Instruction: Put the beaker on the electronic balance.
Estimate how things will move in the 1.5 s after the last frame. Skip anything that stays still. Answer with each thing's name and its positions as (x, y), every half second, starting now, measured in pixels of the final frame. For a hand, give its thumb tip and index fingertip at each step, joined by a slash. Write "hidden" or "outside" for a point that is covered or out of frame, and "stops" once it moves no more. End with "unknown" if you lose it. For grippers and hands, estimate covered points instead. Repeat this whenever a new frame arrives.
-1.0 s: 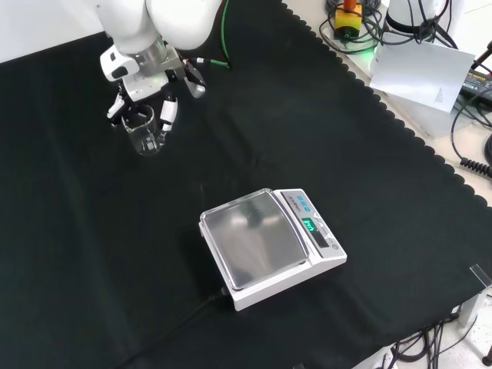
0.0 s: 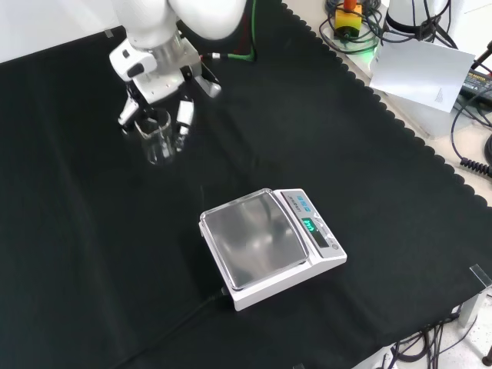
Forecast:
clear glass beaker: (157, 137) (214, 182) (252, 206) (260, 215)
white robot hand: (179, 149)/(127, 132) (240, 188)/(186, 190) (277, 207)/(227, 218) (285, 216)/(236, 228)

